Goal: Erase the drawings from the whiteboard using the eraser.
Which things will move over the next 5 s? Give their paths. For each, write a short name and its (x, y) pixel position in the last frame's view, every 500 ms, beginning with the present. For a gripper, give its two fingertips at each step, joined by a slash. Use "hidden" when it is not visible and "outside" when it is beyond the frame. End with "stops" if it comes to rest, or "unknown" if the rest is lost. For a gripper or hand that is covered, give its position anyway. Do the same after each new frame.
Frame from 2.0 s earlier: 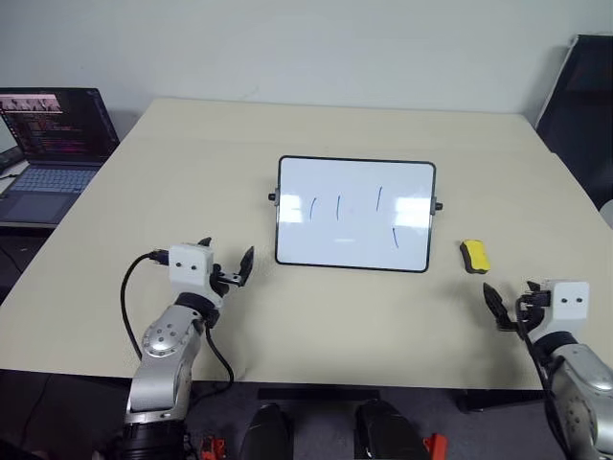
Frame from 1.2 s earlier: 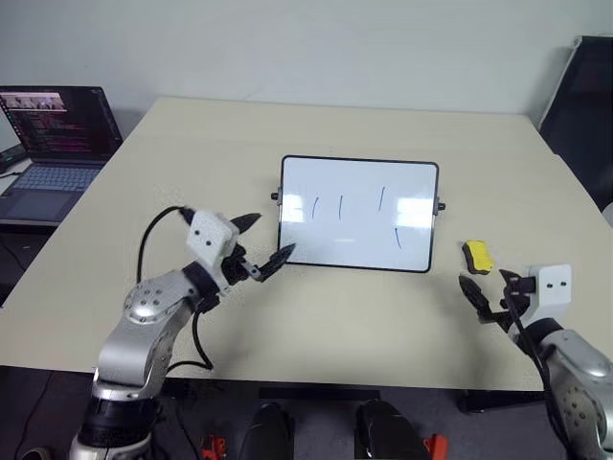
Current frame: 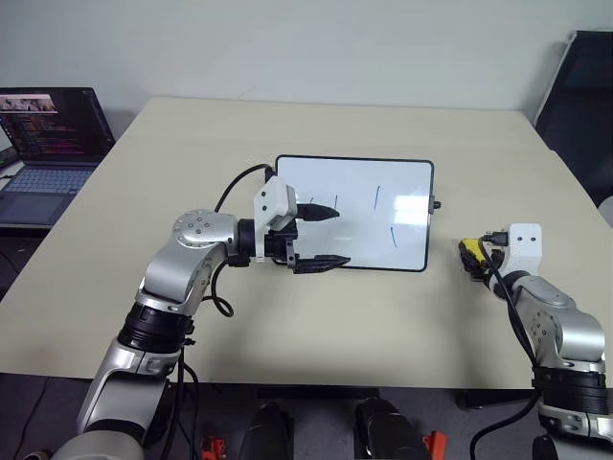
yellow and black eraser: (474, 256) (457, 253) (427, 250) (392, 202) (385, 201) (393, 186) (387, 203) (395, 203) (410, 260) (410, 257) (405, 246)
left gripper: (340, 214)/(351, 260) (316, 225)/(332, 266) (294, 230)/(315, 266) (304, 212)/(326, 249) (307, 210)/(329, 247) (307, 219)/(329, 254) (308, 220)/(329, 257) (305, 229)/(325, 265) (290, 246)/(309, 283) (299, 250)/(314, 288) (306, 252)/(320, 291)
right gripper: (460, 246)/(483, 243) (441, 245)/(464, 244) (407, 244)/(431, 243) (376, 202)/(397, 196) (370, 204)/(390, 194) (381, 191)/(398, 180) (377, 209)/(392, 196) (380, 205)/(400, 196) (387, 258)/(412, 252) (388, 255)/(413, 249) (388, 245)/(410, 238)

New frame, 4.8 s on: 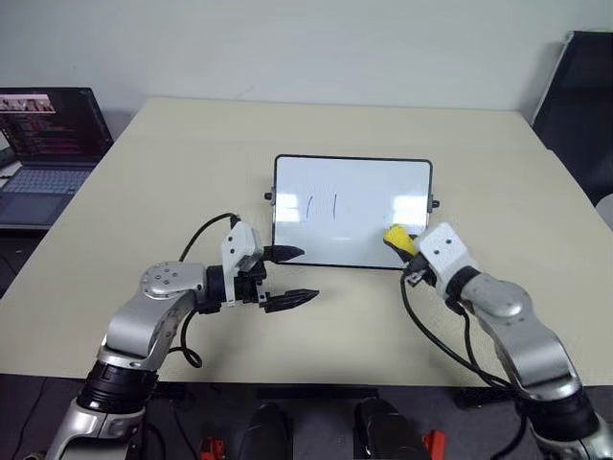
yellow and black eraser: (402, 243) (409, 250) (408, 237) (391, 237) (381, 242) (360, 206) (349, 211) (346, 210) (344, 203) (336, 210) (323, 200)
left gripper: (306, 252)/(320, 291) (307, 252)/(321, 291) (295, 247)/(313, 283) (262, 235)/(287, 265) (250, 227)/(280, 253) (255, 222)/(285, 250) (260, 222)/(289, 250) (253, 230)/(282, 257) (244, 241)/(271, 266) (234, 231)/(264, 256) (232, 223)/(263, 248)
right gripper: (384, 241)/(407, 235) (395, 252)/(413, 242) (393, 240)/(411, 230) (371, 236)/(393, 228) (359, 239)/(383, 232) (343, 206)/(365, 198) (338, 217)/(352, 203) (332, 214)/(349, 201) (324, 204)/(347, 194) (318, 213)/(339, 202) (309, 205)/(327, 192)

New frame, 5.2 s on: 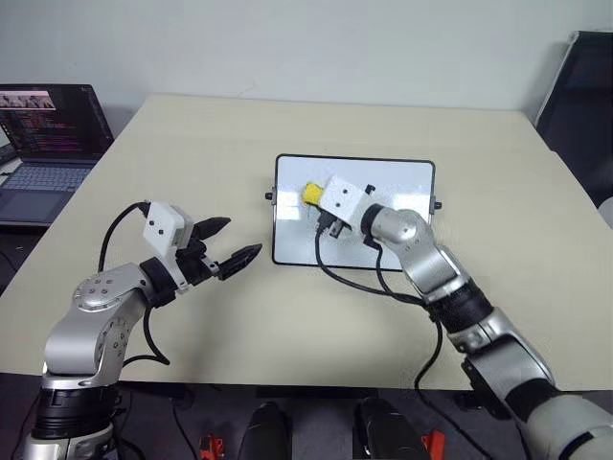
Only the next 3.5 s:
yellow and black eraser: (318, 196) (319, 217) (355, 210) (397, 224) (473, 258) (475, 264) stops
left gripper: (231, 219)/(262, 244) (232, 223)/(262, 248) (265, 222)/(291, 252) (306, 219)/(327, 258) (386, 239)/(389, 288) (397, 241)/(398, 291) (290, 223)/(315, 253) (192, 235)/(235, 241)
right gripper: (306, 202)/(322, 189) (309, 224)/(321, 208) (341, 213)/(358, 202) (376, 221)/(400, 217) (457, 251)/(481, 248) (460, 255)/(483, 252) (462, 241)/(508, 243) (463, 253)/(513, 259)

